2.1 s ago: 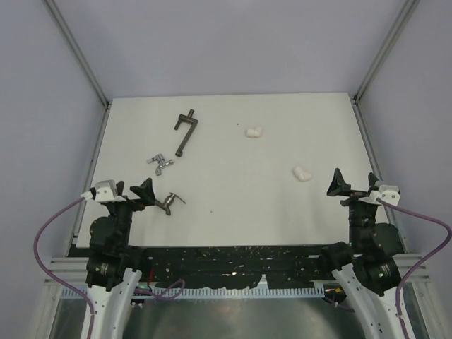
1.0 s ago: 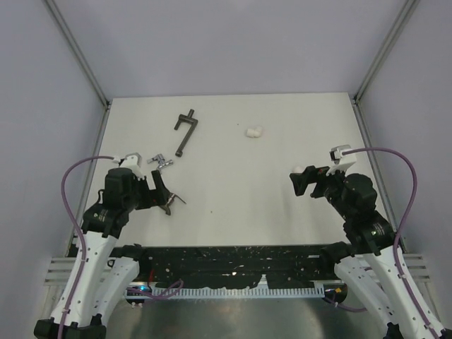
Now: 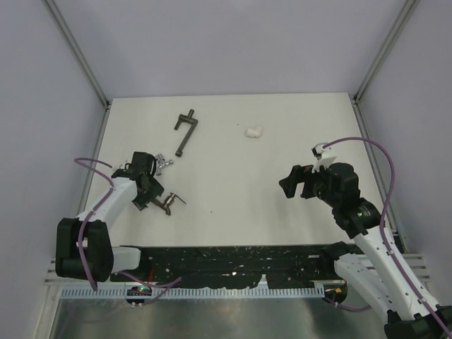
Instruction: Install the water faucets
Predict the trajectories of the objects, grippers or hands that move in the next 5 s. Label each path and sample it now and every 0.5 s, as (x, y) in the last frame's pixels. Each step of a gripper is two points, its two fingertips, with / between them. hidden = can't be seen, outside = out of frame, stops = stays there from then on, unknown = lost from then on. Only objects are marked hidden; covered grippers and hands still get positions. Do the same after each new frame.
dark metal faucet with lever handle: (167, 203) (167, 203) (174, 197) (189, 189) (199, 191) (203, 187) (211, 177) (215, 172) stops
robot's left gripper: (146, 205)/(157, 195) (155, 203)/(158, 200) (163, 186)/(165, 185) (187, 174)/(189, 174) (197, 175)/(199, 176) (190, 171)/(199, 173) (173, 168)/(193, 175) (204, 162)/(211, 170) (217, 157)/(214, 163) (221, 158)/(218, 161) (220, 160)/(219, 161)
robot's right gripper: (281, 182)/(303, 178) (279, 184)/(300, 180) (262, 189)/(280, 183) (219, 197)/(231, 188) (206, 199)/(211, 194) (206, 195)/(208, 194) (218, 186)/(220, 184) (221, 182)/(222, 179) stops

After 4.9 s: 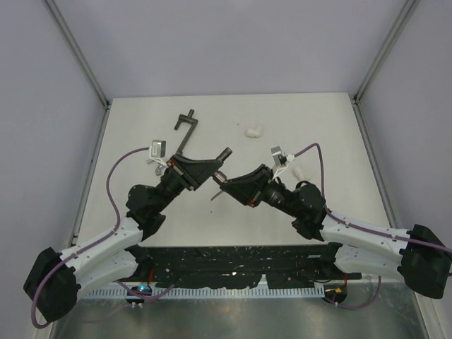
dark metal faucet with lever handle: (218, 172) (192, 169) (174, 179) (168, 190) (167, 193) stops
white plastic elbow fitting: (302, 173) hidden (302, 173) (302, 173) (302, 173) hidden hidden (236, 200) (236, 200) (236, 200) (234, 203)
robot's left gripper: (220, 160)/(220, 161) (192, 157)/(193, 157) (178, 169)/(181, 169) (172, 181)/(176, 182) (172, 184)/(176, 184) stops
robot's right gripper: (222, 183)/(223, 180) (233, 176)/(251, 167) (280, 167)/(302, 169) (295, 172)/(317, 180) (292, 173)/(309, 175) (253, 192)/(262, 183) (235, 210)/(239, 193) (241, 182)/(261, 169) (241, 185)/(263, 189) (232, 195)/(246, 198) (233, 197)/(246, 201)

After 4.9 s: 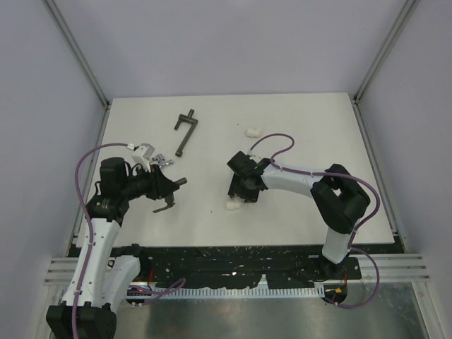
dark metal faucet with lever handle: (169, 194) (169, 194) (177, 191) (192, 183) (204, 171) (208, 170) stops
white plastic elbow fitting: (234, 203) (232, 204) (232, 187) (235, 158) (237, 149) (234, 147) (234, 147) (234, 148) (235, 147) (238, 143) (235, 143)
robot's left gripper: (174, 185)/(178, 185) (174, 185)/(178, 185) (178, 184)/(181, 184) (198, 171)/(200, 171) (208, 160)/(209, 158) (212, 160)/(212, 158) (213, 162)/(213, 159) (214, 163)/(214, 160) (215, 162)/(215, 160) (217, 157)/(217, 156) (215, 158)/(217, 158)
robot's right gripper: (233, 197)/(246, 201) (232, 200)/(241, 202) (232, 190)/(241, 191) (238, 151)/(248, 147) (234, 145)/(243, 138) (232, 145)/(241, 137) (233, 144)/(242, 137) (232, 146)/(241, 138) (233, 146)/(241, 138) (235, 141)/(244, 133) (232, 142)/(241, 134)

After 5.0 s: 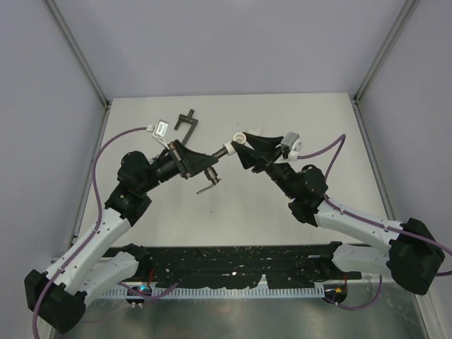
dark metal faucet with lever handle: (209, 169) (207, 170) (200, 170) (195, 171) (194, 176) (199, 187) (200, 185) (201, 188) (201, 190) (198, 190) (196, 191)
white plastic elbow fitting: (235, 143) (231, 143) (227, 148) (224, 154) (223, 163) (227, 176) (230, 170) (234, 174) (235, 177) stops
robot's left gripper: (215, 158)/(217, 158) (213, 159)/(215, 159) (205, 157)/(209, 160) (204, 164)/(207, 169) (204, 170)/(207, 176) (211, 184)/(213, 190) (207, 176)/(209, 180) (211, 180)/(212, 184) (211, 181)/(211, 186) (209, 182)/(210, 186) (207, 184)/(208, 186)
robot's right gripper: (232, 142)/(241, 134) (228, 141)/(237, 134) (223, 144)/(231, 137) (222, 152)/(230, 145) (221, 160)/(227, 154) (216, 162)/(223, 153) (241, 181)/(247, 154) (238, 194)/(235, 168) (231, 194)/(227, 174) (227, 188)/(226, 175) (229, 185)/(229, 171)

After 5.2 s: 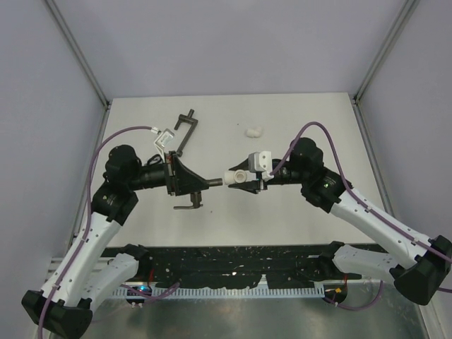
dark metal faucet with lever handle: (196, 191) (197, 190) (197, 190) (197, 191) (195, 190) (192, 189) (187, 190) (185, 188) (187, 187) (190, 184) (196, 185)
white plastic elbow fitting: (235, 177) (235, 179) (235, 180) (235, 180) (233, 179) (229, 179) (223, 181) hidden (223, 183) (224, 175) (230, 172)
robot's left gripper: (207, 182)/(208, 184) (209, 180)/(209, 181) (210, 180)/(210, 180) (210, 182)/(210, 182) (208, 182)/(208, 184) (204, 183)/(205, 189) (202, 187)/(203, 194) (199, 183)/(201, 189) (197, 178)/(199, 184) (203, 180)/(205, 186) (210, 176)/(211, 182)
robot's right gripper: (229, 185)/(229, 171) (228, 187)/(227, 172) (228, 185)/(227, 170) (228, 188)/(226, 173) (225, 188)/(223, 174) (221, 191)/(219, 177) (216, 194)/(215, 183) (209, 190)/(212, 186) (205, 184)/(211, 184) (223, 160)/(233, 151) (244, 184)/(249, 151)

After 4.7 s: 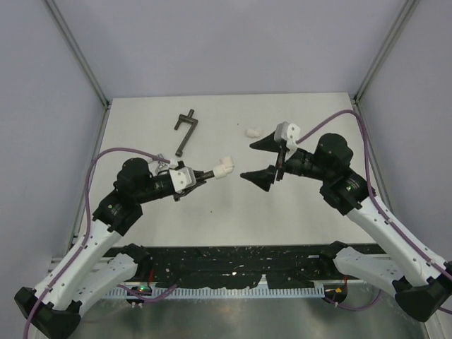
dark metal faucet with lever handle: (191, 182) (202, 189) (201, 196) (193, 196) (183, 190) (183, 185) (193, 190) (197, 194) (193, 193) (183, 191) (190, 188)
white plastic elbow fitting: (224, 168) (235, 176) (235, 186) (227, 189) (214, 183) (214, 178) (225, 183) (230, 186) (225, 183) (214, 182) (218, 175)
robot's left gripper: (204, 174)/(206, 180) (214, 185)/(214, 190) (213, 192)/(213, 196) (208, 194)/(208, 199) (195, 183)/(197, 189) (192, 178)/(194, 183) (202, 182)/(204, 187) (212, 193)/(212, 197) (209, 192)/(209, 197) (194, 185)/(196, 192) (195, 181)/(198, 187)
robot's right gripper: (241, 173)/(250, 146) (241, 188)/(242, 156) (230, 196)/(227, 176) (224, 200)/(222, 184) (207, 189)/(211, 185) (211, 176)/(219, 171) (239, 190)/(245, 158) (235, 199)/(234, 172) (226, 193)/(225, 180) (211, 185)/(214, 183) (219, 175)/(225, 166)

